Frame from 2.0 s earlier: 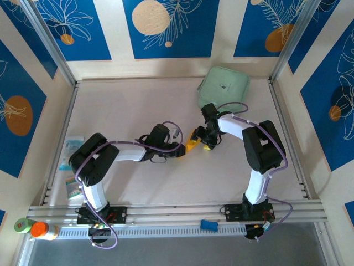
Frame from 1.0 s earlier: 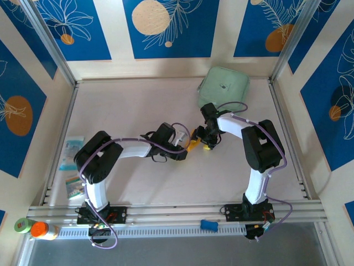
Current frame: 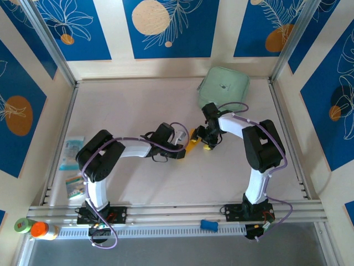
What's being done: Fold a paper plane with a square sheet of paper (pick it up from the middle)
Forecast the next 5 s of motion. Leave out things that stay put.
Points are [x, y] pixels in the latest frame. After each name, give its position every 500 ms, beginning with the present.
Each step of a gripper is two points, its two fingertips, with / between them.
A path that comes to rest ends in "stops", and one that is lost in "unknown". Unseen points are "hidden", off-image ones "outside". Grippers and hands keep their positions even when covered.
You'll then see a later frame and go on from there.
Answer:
robot's right gripper: [194, 142]/[205, 147] [194, 142]/[204, 147] [194, 144]/[204, 148] [193, 145]/[205, 148] [193, 143]/[202, 147] [186, 140]/[188, 142] [184, 142]/[186, 143] stops

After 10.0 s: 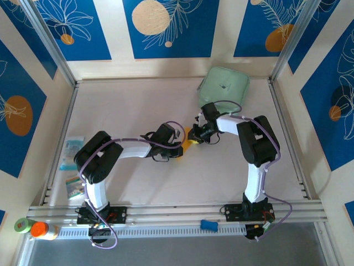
robot's left gripper: [182, 154]/[182, 154] [186, 147]/[186, 147] [184, 148]/[184, 148] [184, 148]/[184, 148] [184, 148]/[184, 148] [184, 148]/[184, 148] [184, 149]/[184, 149] [184, 149]/[184, 149] [183, 149]/[183, 149] [183, 150]/[184, 150] [188, 149]/[188, 149]
robot's right gripper: [189, 140]/[190, 141] [187, 144]/[188, 144] [189, 140]/[190, 141] [189, 137]/[191, 138] [191, 138]/[192, 138] [197, 133]/[198, 134] [200, 131]/[201, 131] [192, 139]/[192, 139] [205, 133]/[205, 133] [191, 140]/[191, 140] [191, 143]/[191, 143]

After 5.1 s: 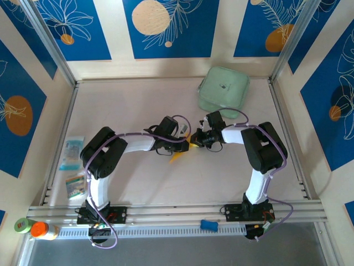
orange paper plane: [186, 145] [186, 144] [186, 144] [188, 142] [188, 142] [188, 142] [187, 143] [185, 144] [179, 145] [169, 147] [161, 148]
robot's left gripper: [188, 149]/[188, 149] [185, 153]/[185, 153] [173, 161]/[174, 161] [147, 142]/[158, 141] [125, 134]/[143, 131] [127, 136]/[145, 134] [128, 137]/[146, 134] [127, 137]/[145, 134] [127, 137]/[143, 131] [130, 139]/[142, 131] [138, 147]/[145, 142]
robot's right gripper: [191, 143]/[191, 143] [190, 143]/[190, 143] [191, 142]/[191, 142] [189, 126]/[196, 128] [186, 136]/[198, 141] [184, 137]/[195, 143] [187, 142]/[195, 146] [191, 142]/[192, 143] [182, 135]/[182, 135] [163, 137]/[163, 137] [168, 145]/[168, 145]

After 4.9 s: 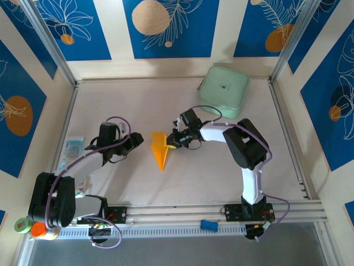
orange paper plane: [160, 148] [162, 148] [164, 148] [164, 146] [163, 147] [164, 147] [165, 147] stops
robot's left gripper: [135, 146]/[143, 140] [148, 150]/[154, 146] [155, 146]/[159, 144] [157, 144]/[157, 144] [149, 149]/[149, 149] [147, 151]/[151, 148] [156, 155]/[161, 153] [160, 154]/[165, 152] [163, 156]/[170, 155] [165, 157]/[172, 157] [165, 155]/[168, 156]
robot's right gripper: [167, 145]/[167, 145] [170, 145]/[171, 146] [170, 146]/[171, 146] [172, 146]/[172, 146] stops

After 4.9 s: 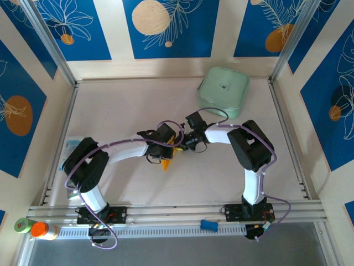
orange paper plane: [168, 148] [168, 144] [170, 135] [172, 122] [172, 121] [173, 120] [174, 115] [173, 111] [171, 109] stops
robot's left gripper: [165, 155]/[169, 155] [164, 155]/[166, 156] [166, 145]/[166, 145] [168, 125]/[169, 125] [168, 127]/[171, 127] [167, 126]/[173, 127] [167, 119]/[173, 120] [167, 116]/[174, 116] [166, 111]/[174, 111] [144, 97]/[163, 96] [98, 128]/[119, 125]
robot's right gripper: [174, 147]/[174, 147] [174, 146]/[175, 147] [189, 134]/[199, 139] [199, 133]/[211, 138] [199, 133]/[211, 138] [200, 134]/[211, 139] [199, 134]/[211, 139] [199, 134]/[211, 139] [200, 134]/[211, 139] [215, 115]/[233, 121] [246, 131]/[263, 141]

